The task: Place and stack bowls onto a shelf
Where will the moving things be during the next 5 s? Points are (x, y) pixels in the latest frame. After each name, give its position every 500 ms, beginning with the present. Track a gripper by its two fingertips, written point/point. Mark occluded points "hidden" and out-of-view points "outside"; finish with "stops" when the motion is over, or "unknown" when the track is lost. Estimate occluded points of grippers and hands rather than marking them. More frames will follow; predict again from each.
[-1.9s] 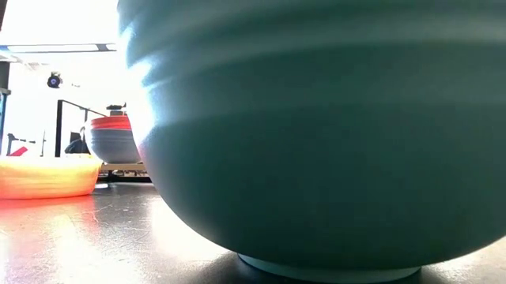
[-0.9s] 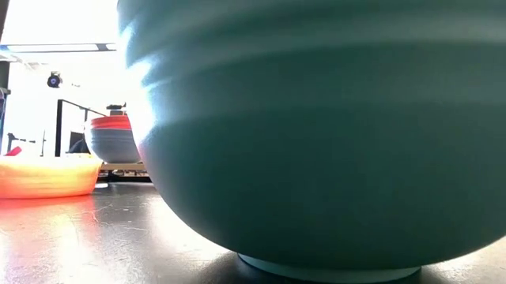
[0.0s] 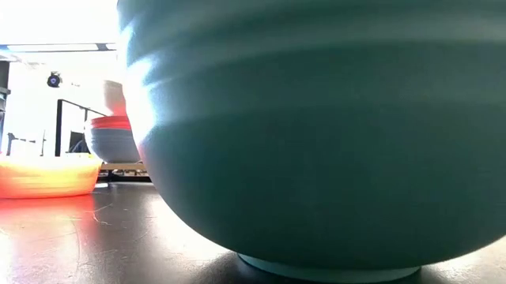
white bowl: (133, 101) (127, 121) (125, 128) stops
green ribbed bowl: (332, 118) (332, 118) (332, 118) (332, 118) (332, 118) (332, 118) (332, 118) (367, 99) (380, 80) (372, 74) (360, 79)
left gripper: (152, 101)/(149, 96) (147, 119)/(144, 114) (149, 104)/(143, 101) (159, 84)/(151, 84) (173, 69)/(165, 71) (180, 64)/(171, 67) (180, 64)/(172, 67) (180, 64)/(172, 67) (180, 64)/(172, 67) (180, 61)/(173, 64) (190, 35)/(185, 39)

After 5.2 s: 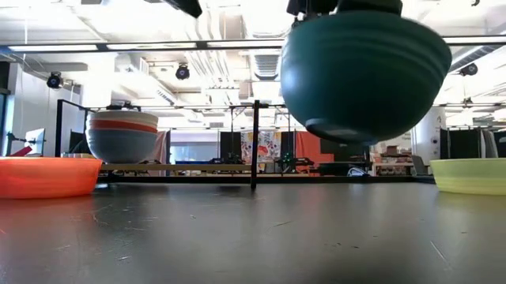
green ribbed bowl: (364, 77) (341, 43) (340, 46) (325, 59) (317, 58) (309, 58) (302, 59) (293, 57) (264, 76) (189, 80) (131, 81)
left gripper: (201, 13)/(196, 18) (238, 10)/(219, 14) (268, 2)/(249, 8) (283, 9)/(272, 11) (274, 21)/(285, 9) (267, 27)/(277, 13) (263, 35)/(272, 19) (254, 42)/(263, 25) (236, 58)/(240, 49) (193, 70)/(191, 65) (150, 81)/(147, 77)
right gripper: (367, 57)/(361, 61) (354, 24)/(349, 29) (356, 27)/(351, 32) (343, 42)/(338, 47) (338, 41)/(333, 46) (335, 42)/(330, 46) (333, 44)/(328, 49) (332, 44)/(326, 49) (325, 57)/(317, 59) (323, 71)/(318, 68) (338, 78)/(334, 71)

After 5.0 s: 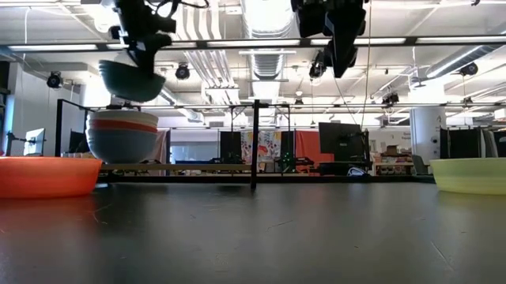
green ribbed bowl: (131, 81) (128, 106) (126, 114) (125, 121) stops
yellow plastic bowl: (484, 176) (484, 176) (484, 176) (484, 176) (484, 176) (484, 176) (484, 176) (480, 168) (454, 109) (399, 10) (369, 13)
left gripper: (150, 81)/(147, 77) (146, 107)/(143, 103) (148, 101)/(142, 98) (149, 95)/(142, 93) (179, 74)/(170, 77) (200, 39)/(192, 50) (202, 42)/(193, 52) (201, 44)/(193, 54) (192, 42)/(186, 47) (199, 36)/(191, 36) (223, 41)/(216, 42)
right gripper: (338, 78)/(334, 71) (344, 83)/(340, 77) (351, 81)/(346, 75) (357, 79)/(353, 73) (411, 75)/(406, 67) (478, 121)/(471, 113) (489, 157)/(482, 147) (495, 168)/(488, 159) (484, 101)/(477, 96) outside outside

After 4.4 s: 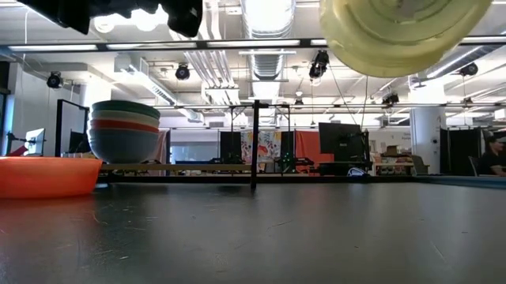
yellow plastic bowl: (405, 9) (375, 12) (346, 15) (316, 17) (301, 46) (286, 74) (269, 100) (245, 112) (221, 124) (202, 136) (201, 145)
left gripper: (195, 35)/(187, 35) (218, 40)/(211, 41) (241, 45)/(235, 47) (265, 50)/(259, 54) (268, 63)/(261, 66) (271, 75)/(263, 79) (269, 88)/(261, 92) (250, 108)/(245, 109) (232, 127)/(228, 126) (217, 144)/(214, 140) (217, 149)/(215, 145)
right gripper: outside outside outside outside outside outside (378, 28)/(371, 20) (376, 50)/(370, 44) (373, 73)/(369, 67) (374, 92)/(371, 87) (385, 101)/(381, 96)

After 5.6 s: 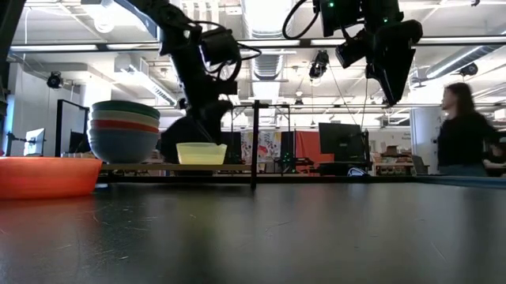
orange plastic bowl: (43, 177) (43, 177) (43, 177) (43, 177) (43, 177) (82, 170) (142, 139) (191, 119) (200, 125) (200, 133) (200, 140)
left gripper: (221, 146)/(213, 143) (199, 127)/(192, 125) (158, 141)/(156, 137) (113, 163)/(118, 157) (68, 186)/(79, 177) (83, 181)/(86, 175) (147, 143)/(148, 137) (198, 125)/(197, 120) (210, 130)/(208, 126) (208, 134)/(207, 130) (206, 137)/(205, 134)
right gripper: (393, 106)/(390, 101) (398, 110)/(395, 105) (412, 123)/(407, 118) (428, 137)/(422, 134) (444, 152)/(436, 149) (437, 155)/(427, 154) (435, 156)/(423, 155) stops

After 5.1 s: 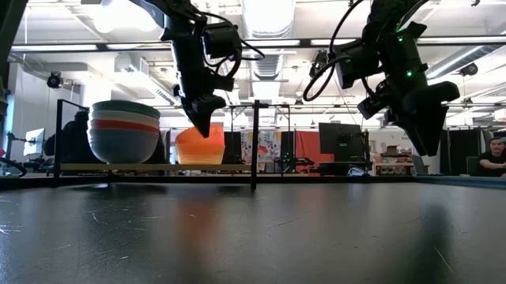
orange plastic bowl: (200, 142) (194, 138) (193, 137) (194, 151) stops
left gripper: (206, 138)/(205, 135) (204, 137)/(203, 134) (202, 136)/(201, 133) (204, 135)/(200, 132) (218, 111)/(211, 110) (228, 70)/(220, 75) (230, 54)/(221, 62) (230, 52)/(220, 63) (234, 47)/(223, 59) (243, 40)/(232, 49) (274, 10)/(261, 6)
right gripper: (433, 156)/(421, 155) (434, 156)/(422, 155) (436, 155)/(424, 155) (439, 155)/(429, 154) (448, 149)/(440, 148) (487, 134)/(485, 129) outside outside outside outside outside

